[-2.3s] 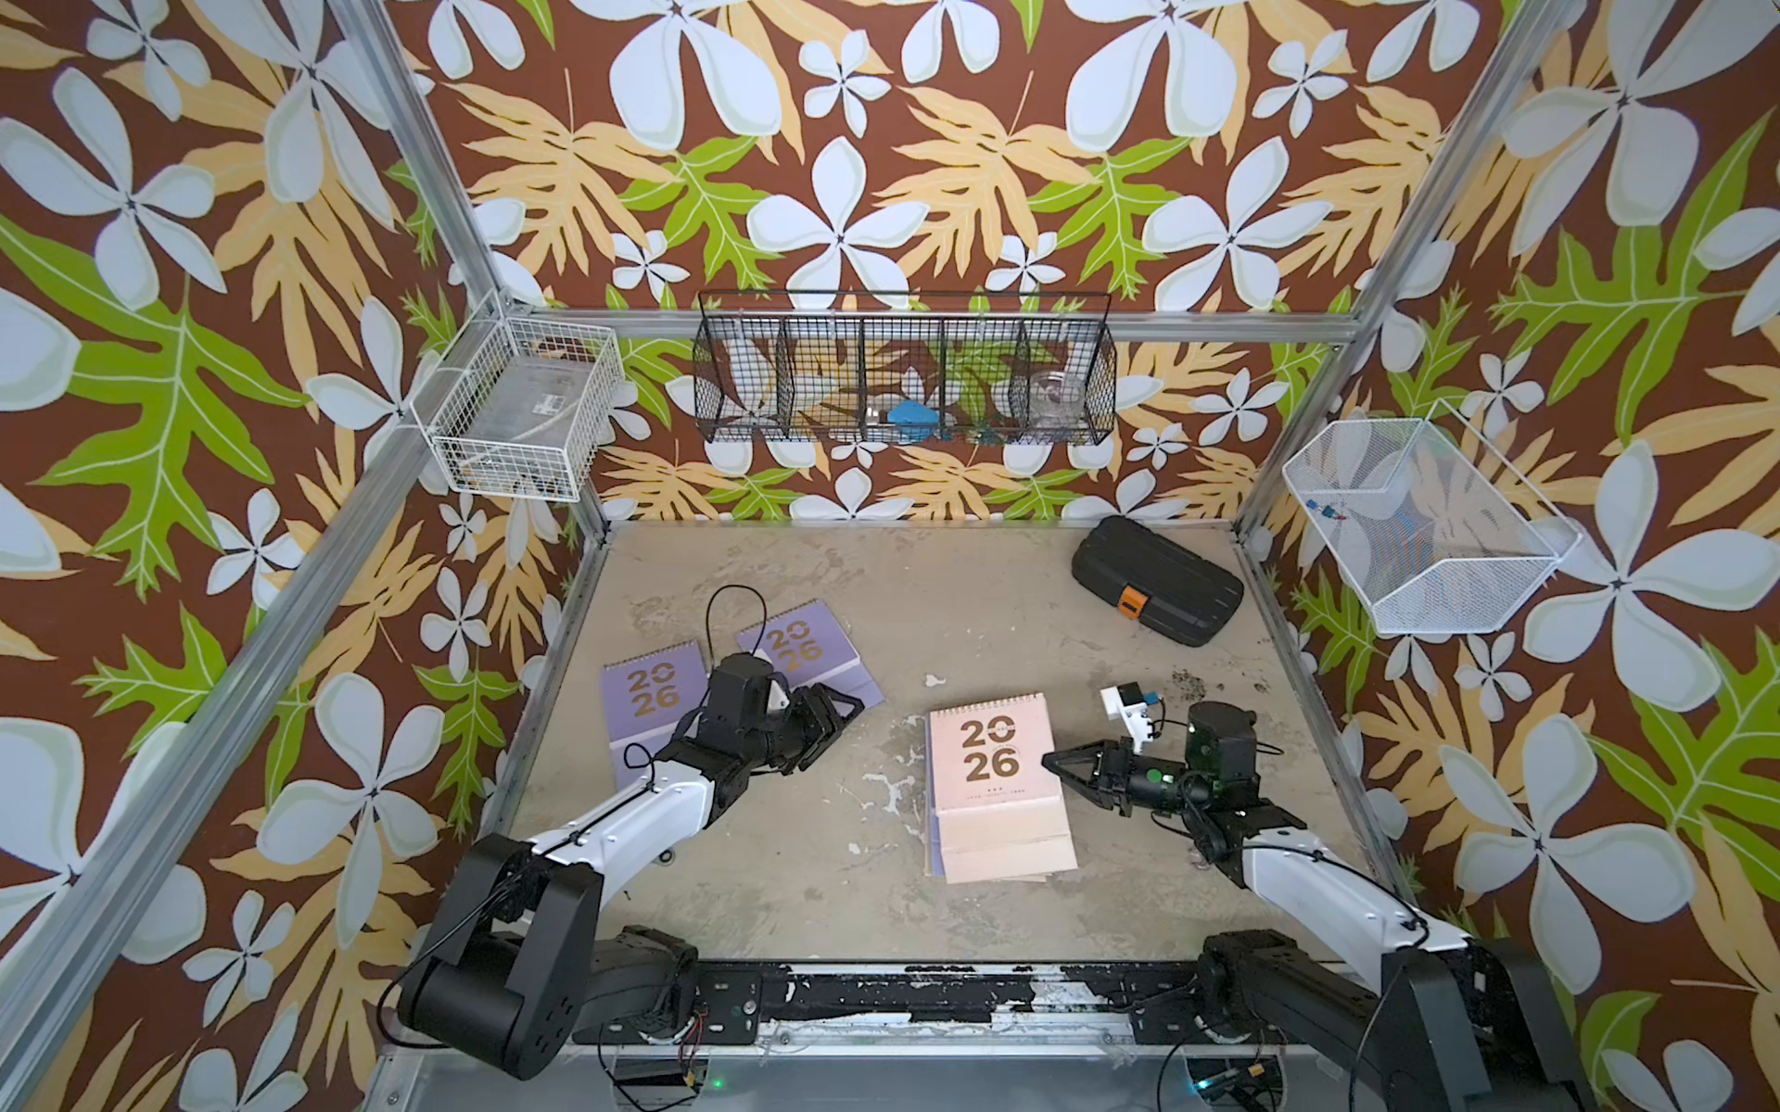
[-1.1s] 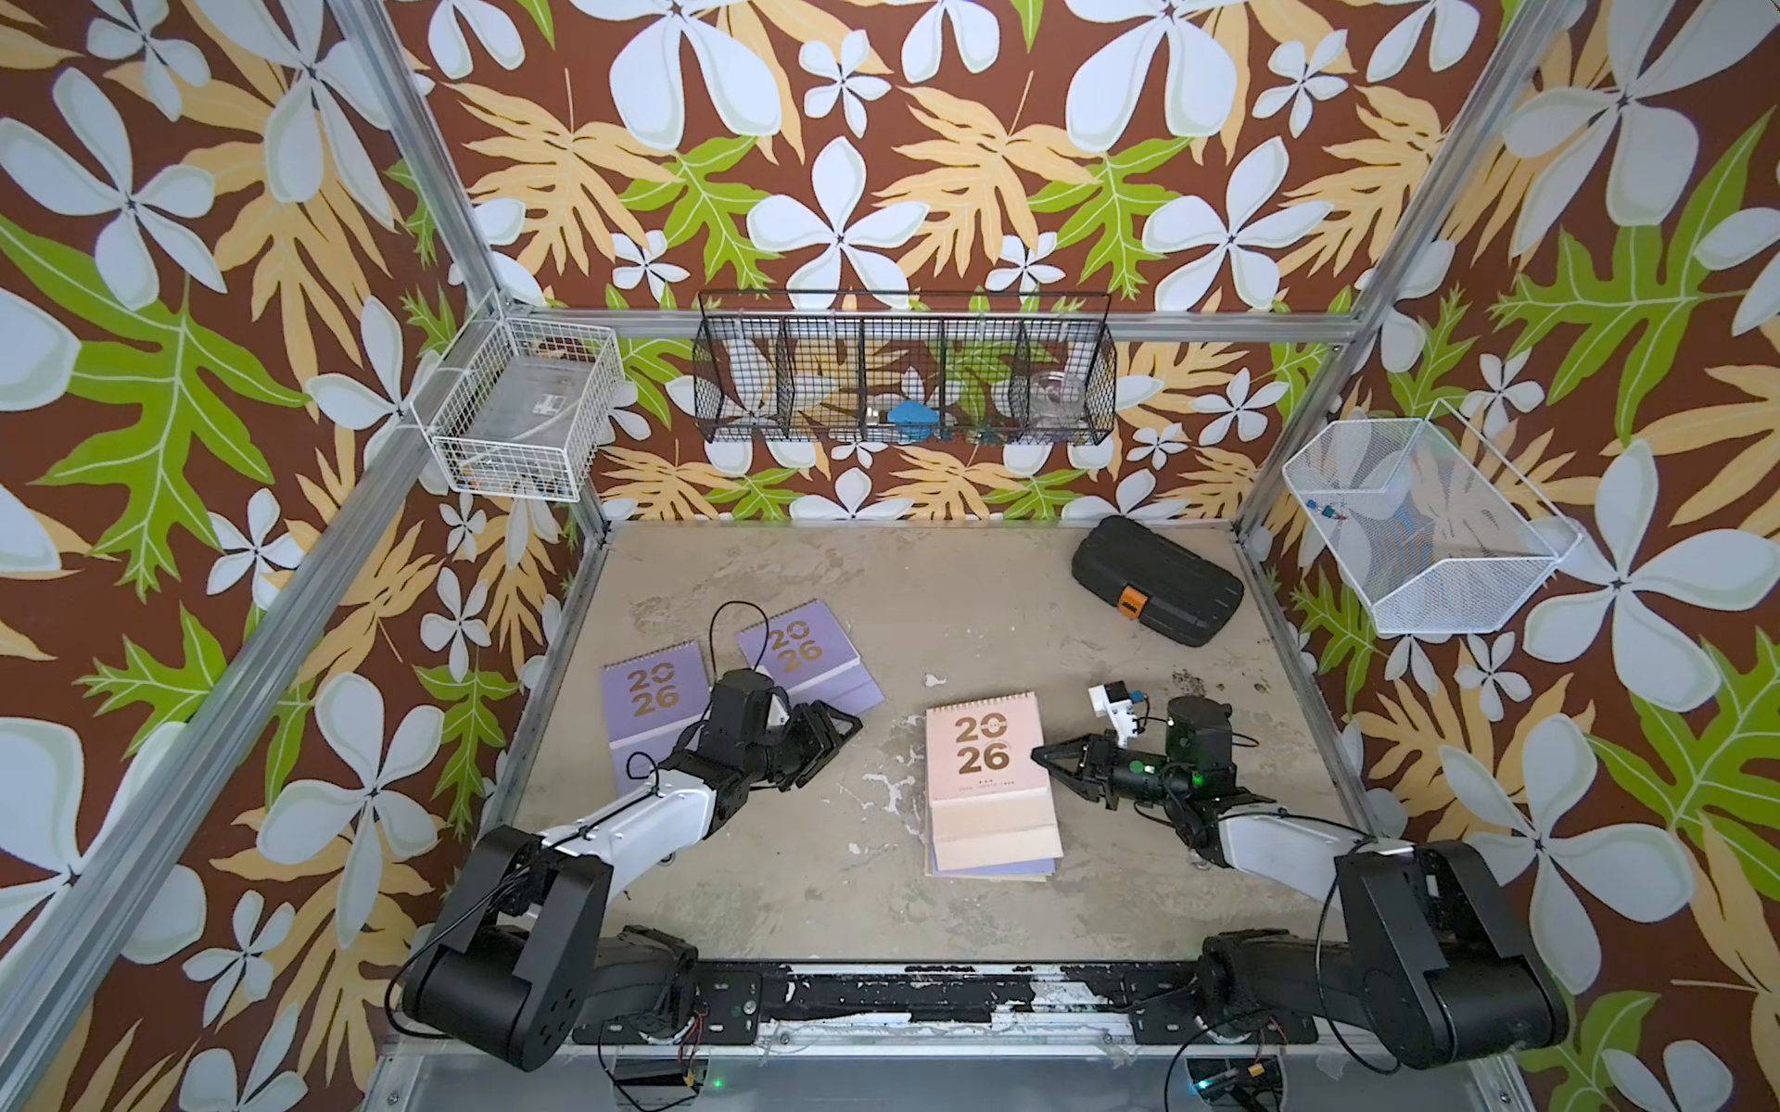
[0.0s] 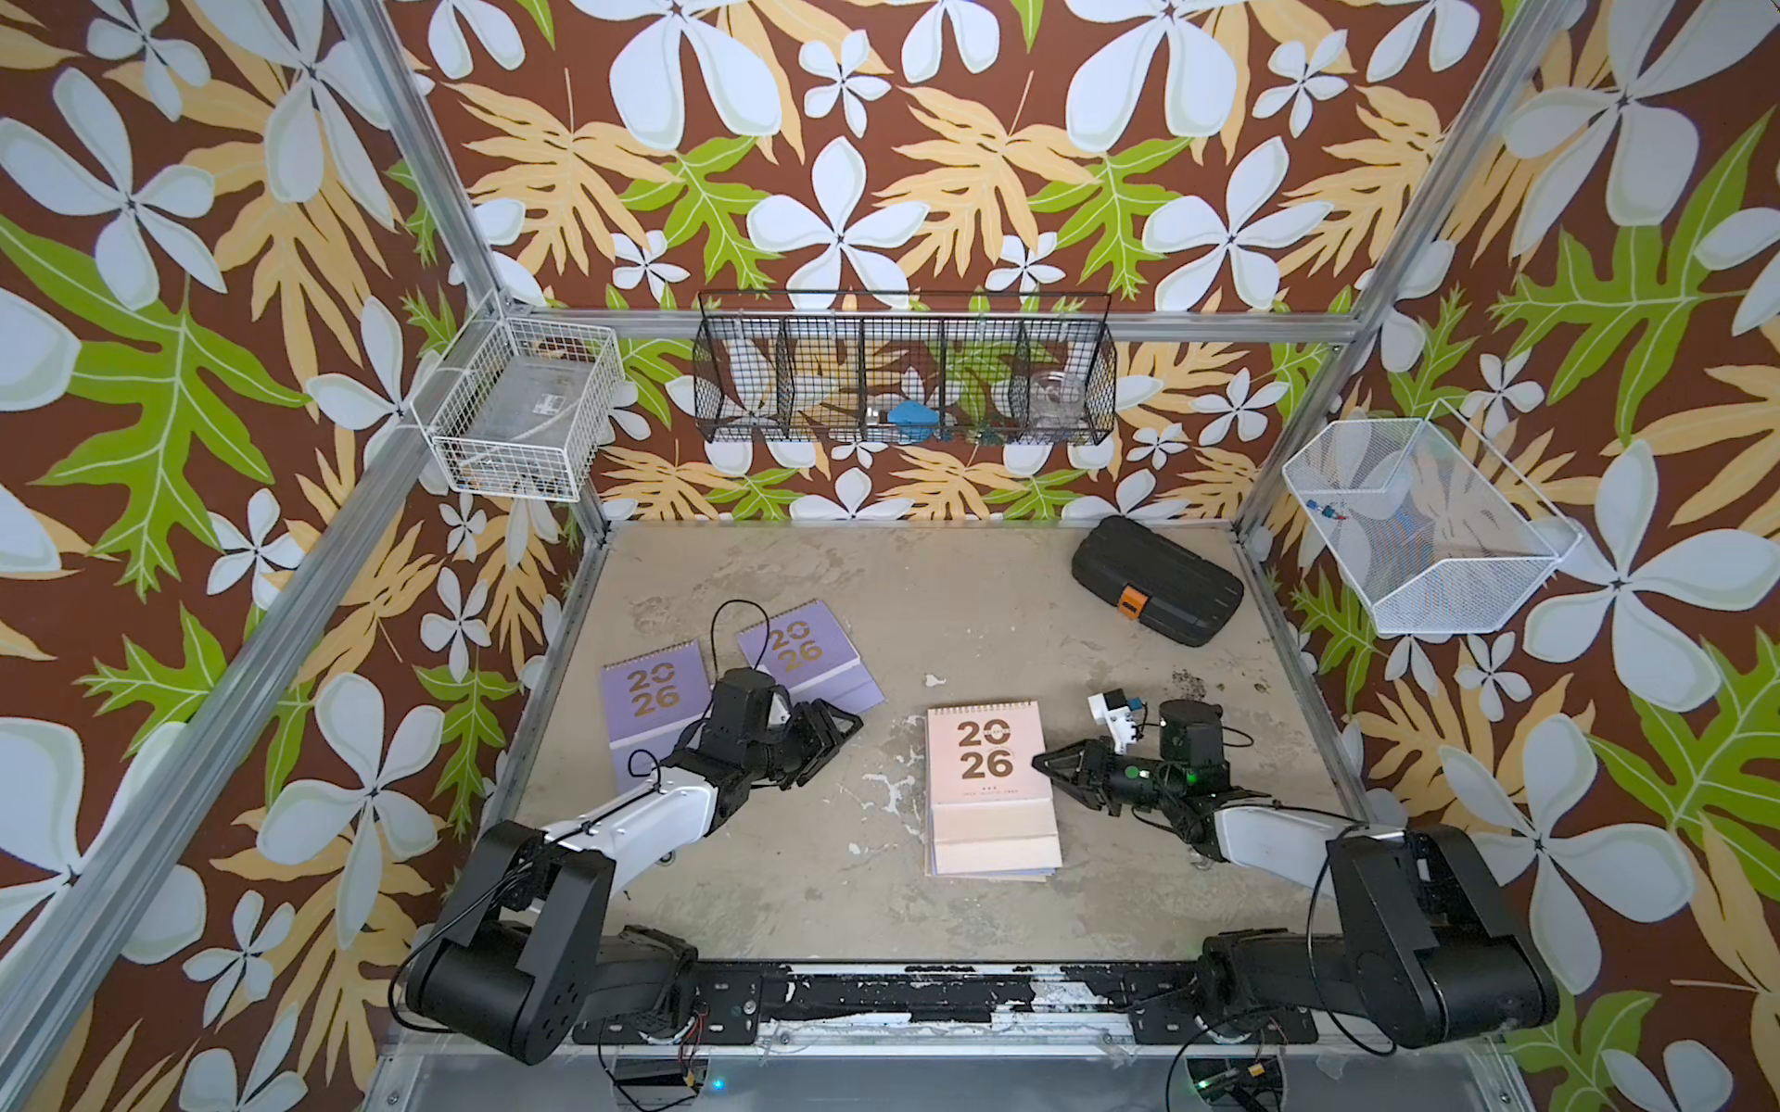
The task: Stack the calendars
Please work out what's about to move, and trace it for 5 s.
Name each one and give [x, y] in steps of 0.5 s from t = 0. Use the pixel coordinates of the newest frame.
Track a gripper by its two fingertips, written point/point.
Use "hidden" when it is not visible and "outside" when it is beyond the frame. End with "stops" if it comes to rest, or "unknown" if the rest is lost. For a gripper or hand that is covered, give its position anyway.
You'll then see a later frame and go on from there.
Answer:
robot's left gripper: [838, 747]/[860, 723] [837, 747]/[860, 722] [831, 734]/[855, 707] [782, 712]/[808, 680] [740, 696]/[766, 660] [748, 682]/[774, 645] [758, 679]/[783, 642] [774, 673]/[797, 637] [776, 667]/[799, 631] [782, 672]/[797, 642] [789, 649]/[792, 641]
robot's right gripper: [1034, 762]/[1039, 769] [1033, 761]/[1042, 773] [1032, 750]/[1050, 770] [1042, 702]/[1072, 722] [968, 644]/[1004, 659] [896, 623]/[935, 636] [862, 638]/[900, 653] [841, 637]/[875, 657] [832, 626]/[853, 652] [843, 625]/[860, 652] [853, 622]/[870, 651]

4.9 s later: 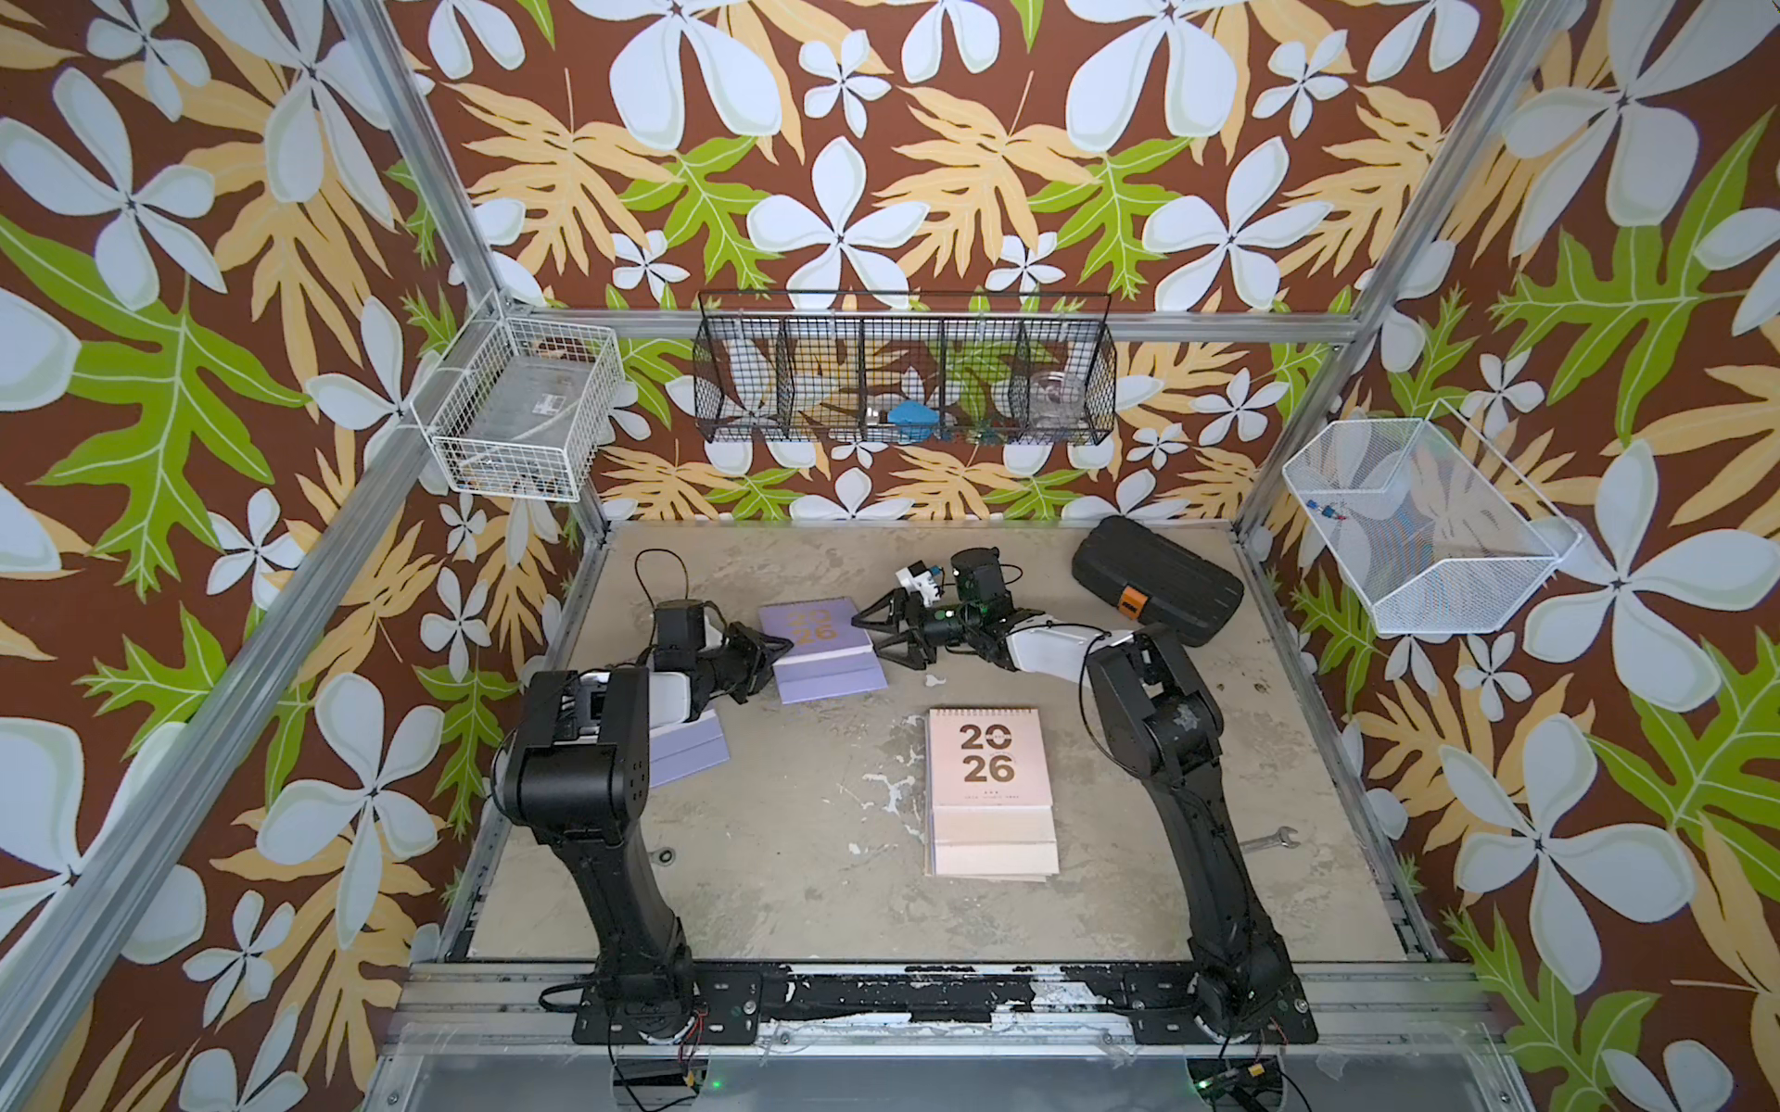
purple 2026 calendar: [823, 651] [826, 637] [865, 642] [893, 651] [901, 653] [919, 675] [960, 712] [995, 767] [1004, 785] stops
robot's left gripper: [788, 655]/[792, 644] [793, 633]/[794, 627] [828, 640]/[828, 633] [853, 648]/[854, 641] [861, 652]/[861, 646] [862, 672]/[863, 645] [850, 707]/[853, 676] [865, 763]/[872, 732] [894, 790]/[905, 760] [919, 784]/[929, 754] [922, 785]/[932, 755]
robot's right gripper: [851, 622]/[868, 649] [891, 599]/[908, 631] [929, 587]/[941, 619] [931, 598]/[939, 621] [937, 614]/[940, 622] [951, 624]/[952, 629] [1005, 662]/[1005, 666] [1047, 721]/[1048, 725] stops

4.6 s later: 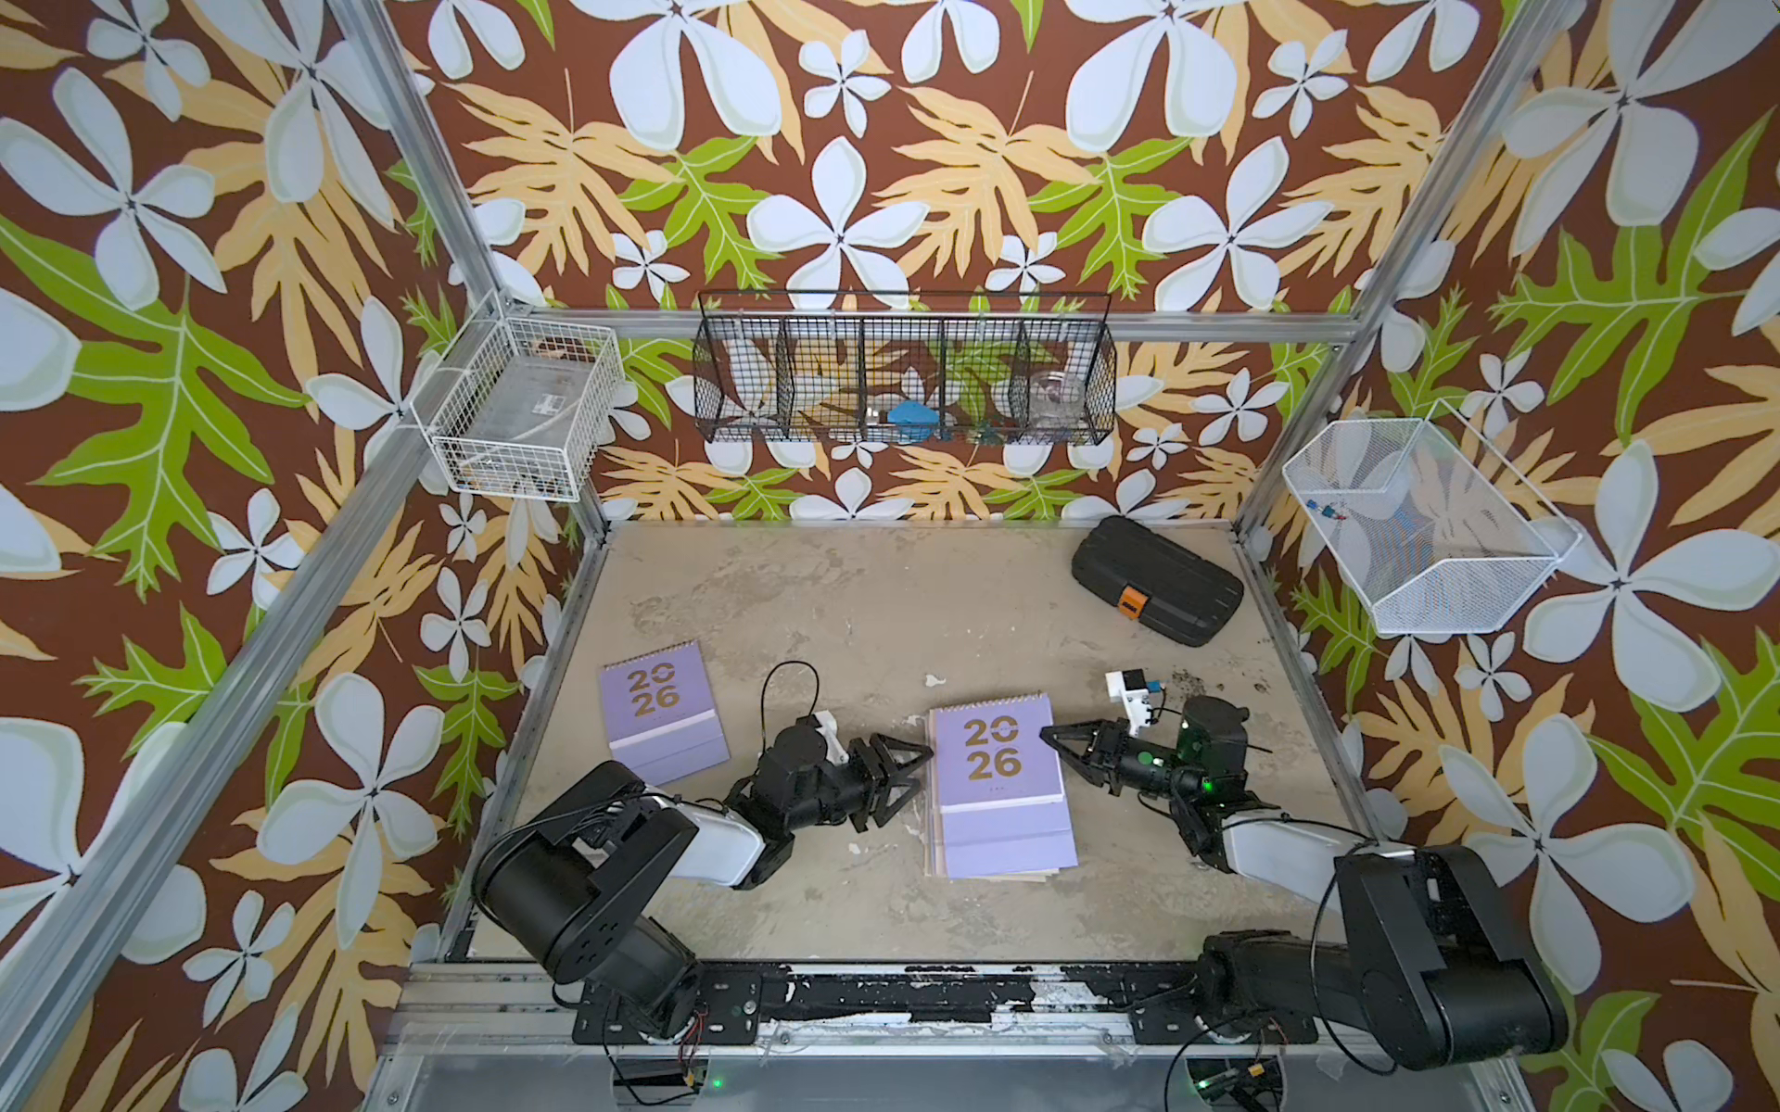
robot's left gripper: [920, 783]/[930, 753] [923, 784]/[933, 754] [926, 781]/[936, 751] [929, 777]/[939, 746] [932, 771]/[943, 740] [916, 764]/[947, 731] [910, 776]/[952, 738] [916, 776]/[957, 737] [854, 726]/[895, 686] [648, 716]/[680, 667] [583, 726]/[610, 672]
robot's right gripper: [1042, 733]/[1044, 737] [1036, 735]/[1037, 738] [1035, 737]/[1037, 743] [1036, 732]/[1043, 746] [1041, 720]/[1061, 739] [1072, 770]/[1117, 784] [1061, 799]/[1111, 807] [1049, 803]/[1095, 812] [1055, 739]/[1105, 746] [970, 683]/[1017, 684] [888, 657]/[931, 657]

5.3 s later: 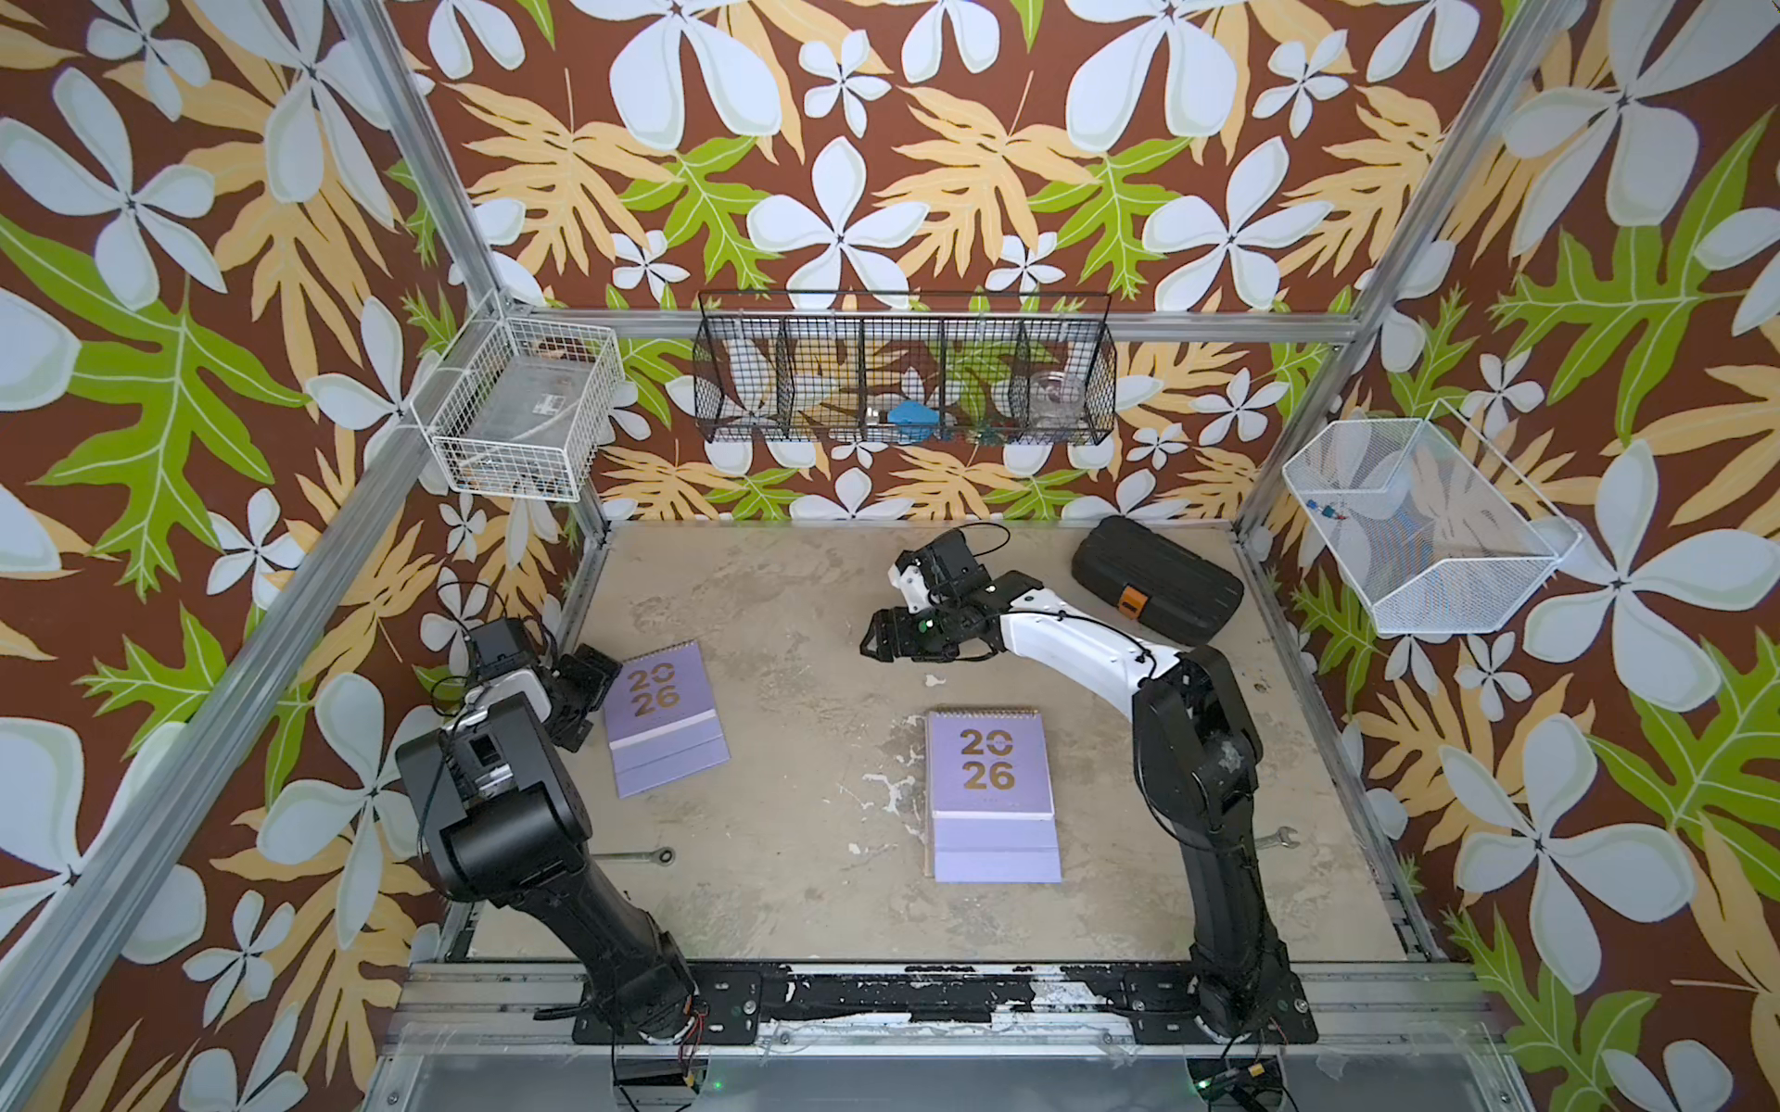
purple 2026 calendar: [662, 717] [675, 718] [715, 720] [748, 726] [759, 723] [759, 714] [770, 705] [829, 687] [931, 708] [989, 749] [1000, 777]
robot's left gripper: [591, 721]/[619, 668] [618, 705]/[641, 656] [663, 710]/[686, 662] [697, 727]/[719, 681] [708, 730]/[731, 685] [710, 729]/[732, 683] [713, 732]/[733, 684] [734, 724]/[753, 674] [809, 725]/[829, 677] [877, 761]/[902, 715] [915, 765]/[939, 721]
robot's right gripper: [861, 650]/[902, 651] [823, 667]/[861, 674] [799, 676]/[836, 690] [779, 699]/[817, 714] [774, 700]/[806, 717] [783, 678]/[797, 687] [783, 683]/[788, 686] [853, 650]/[857, 653] [971, 684]/[974, 688] [1039, 733]/[1042, 737] [1038, 768]/[1040, 772]

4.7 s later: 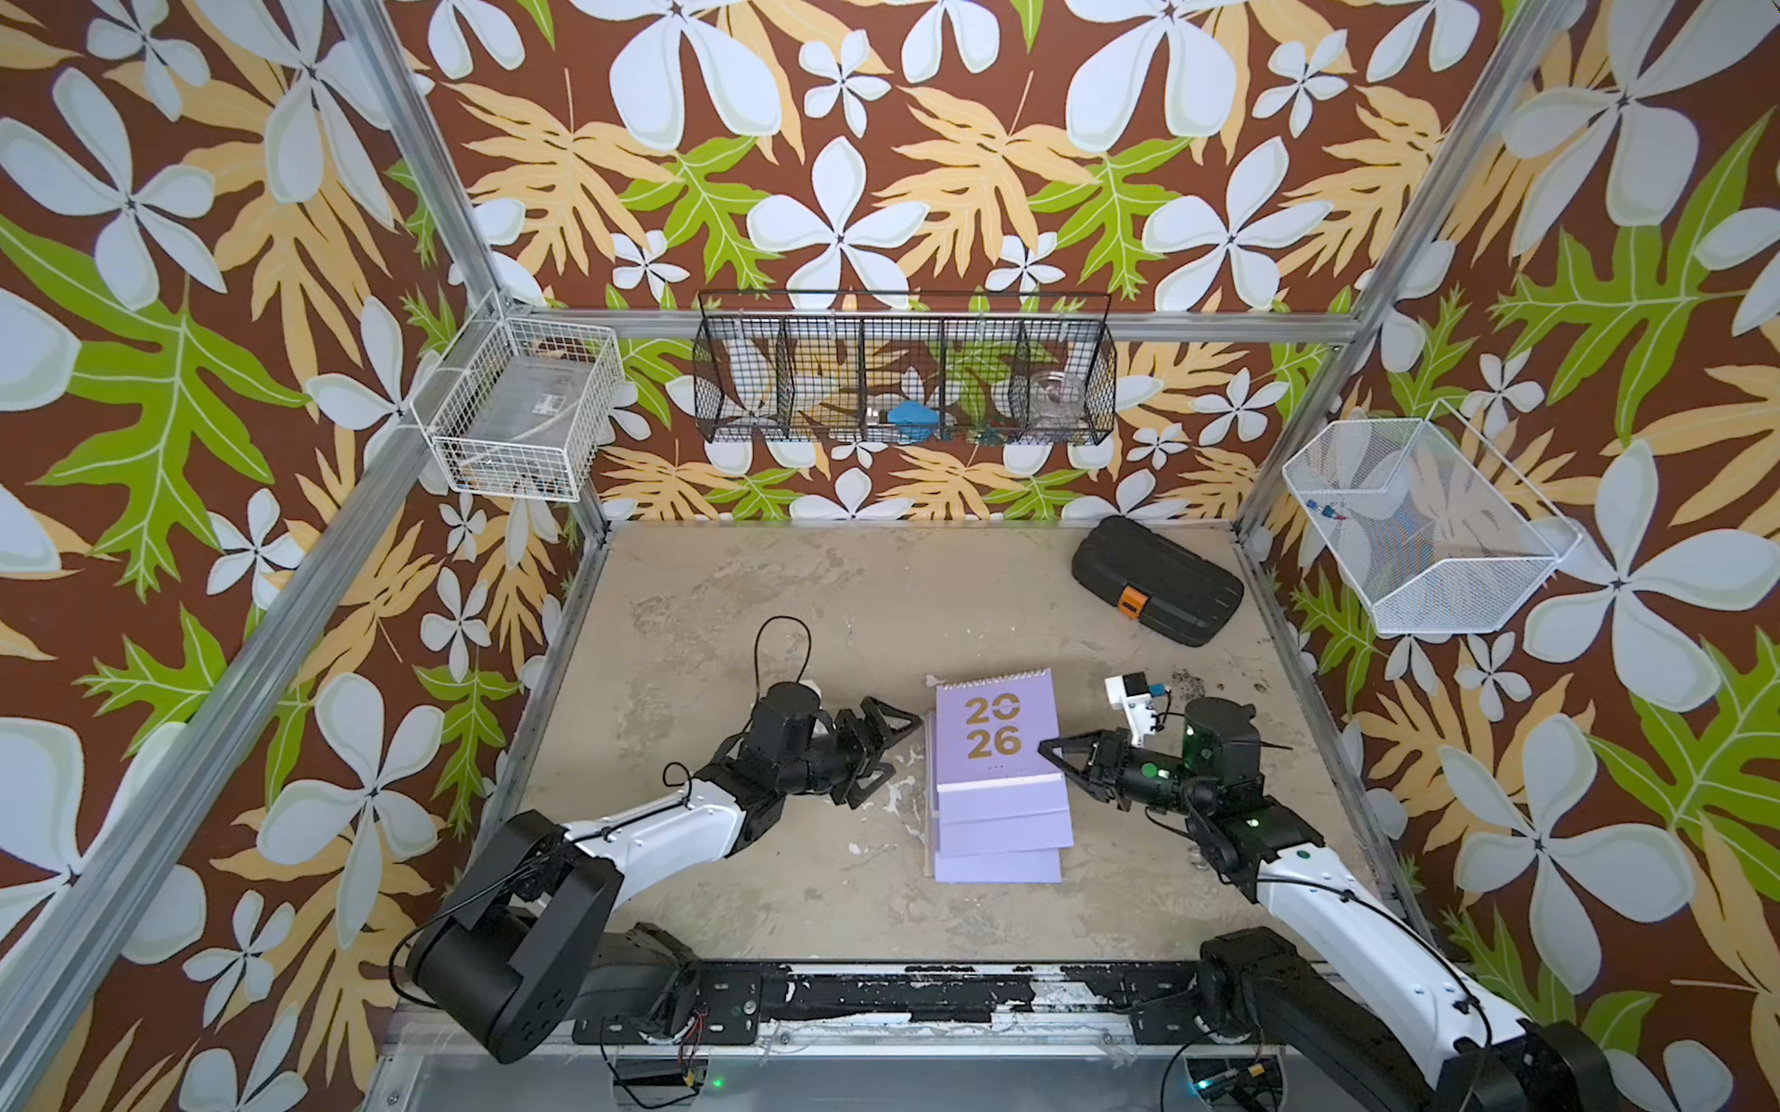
robot's left gripper: [893, 766]/[918, 721] [920, 765]/[944, 721] [930, 763]/[954, 718] [930, 761]/[955, 717] [934, 758]/[958, 713] [934, 752]/[958, 707] [924, 755]/[951, 710] [921, 755]/[948, 710] [912, 751]/[939, 705] [880, 737]/[909, 689] [779, 668]/[823, 633]
robot's right gripper: [1040, 747]/[1042, 751] [1037, 771]/[1039, 775] [1035, 771]/[1037, 775] [1034, 770]/[1036, 774] [1034, 775]/[1039, 781] [1035, 773]/[1044, 781] [1035, 775]/[1044, 784] [1032, 771]/[1045, 782] [1030, 760]/[1053, 777] [1037, 741]/[1071, 762] [1067, 678]/[1123, 693]

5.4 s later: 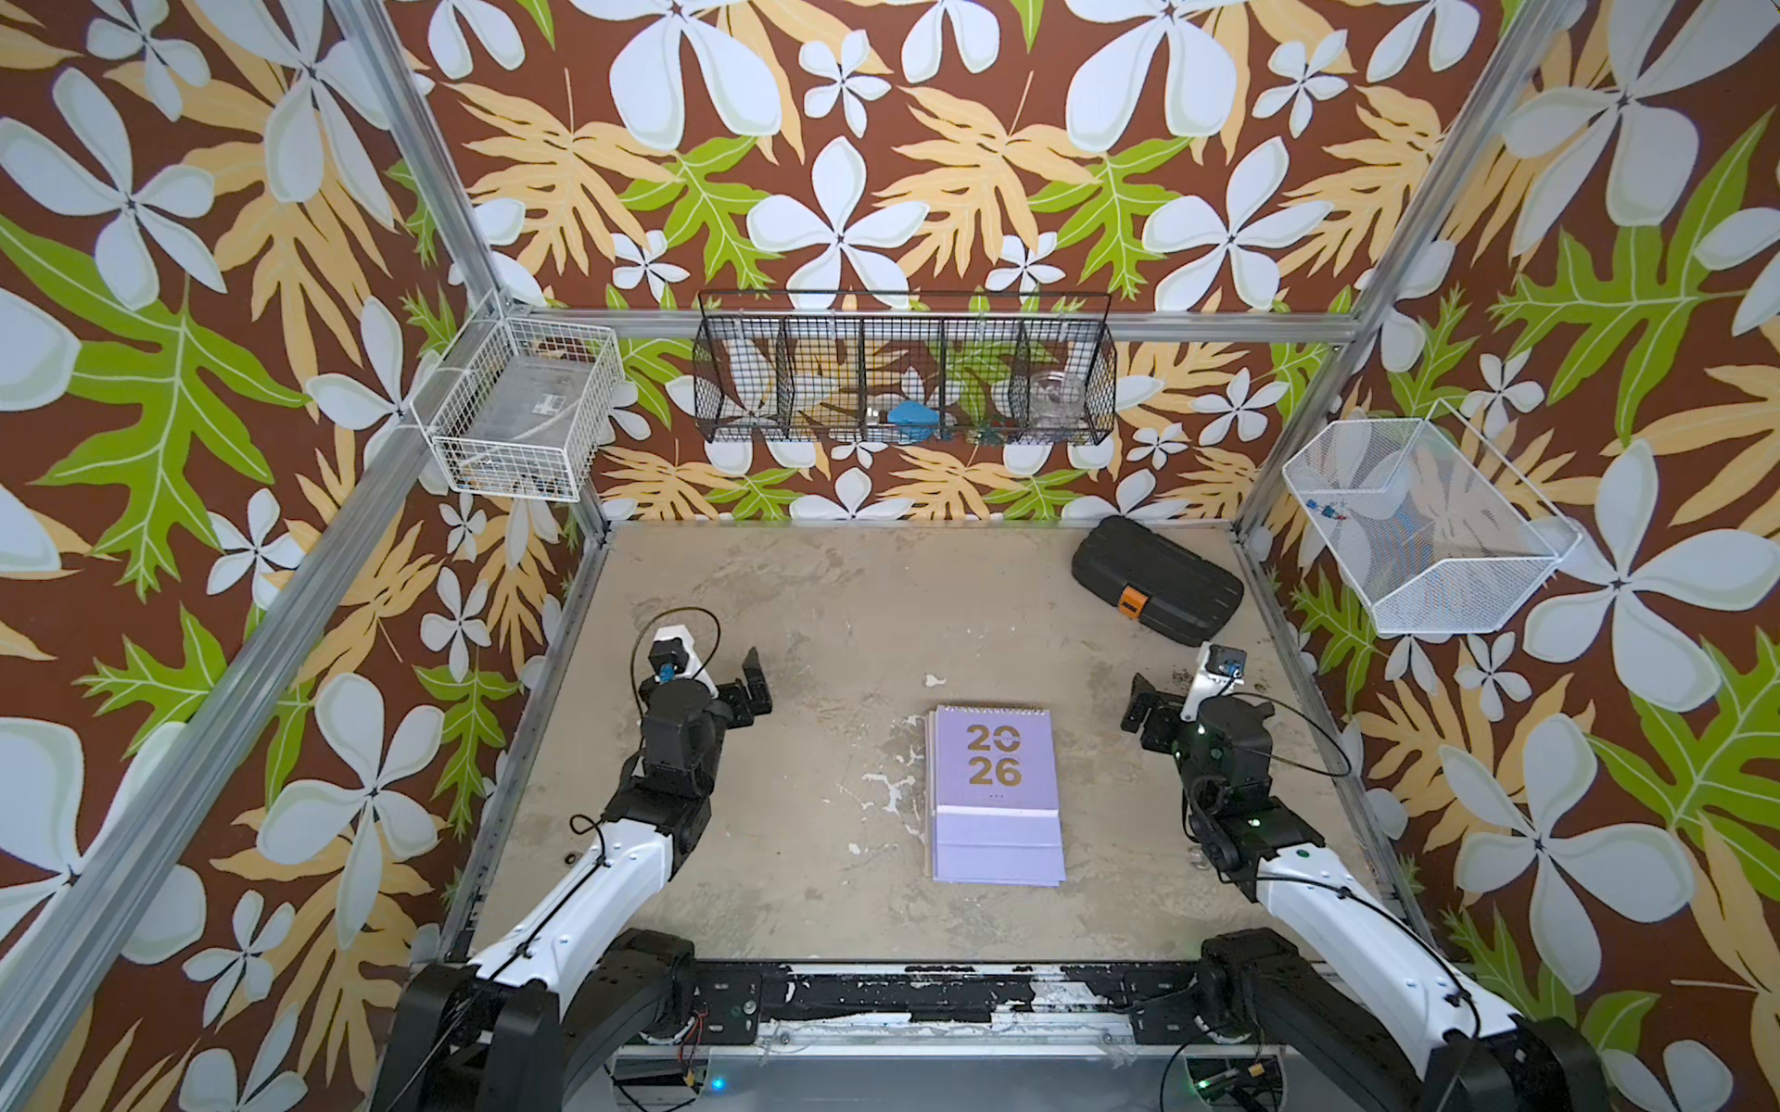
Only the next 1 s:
robot's left gripper: [682, 666]/[753, 654] [662, 704]/[734, 693] [652, 692]/[724, 676]
robot's right gripper: [1138, 678]/[1211, 693] [1169, 698]/[1244, 718] [1149, 674]/[1223, 686]

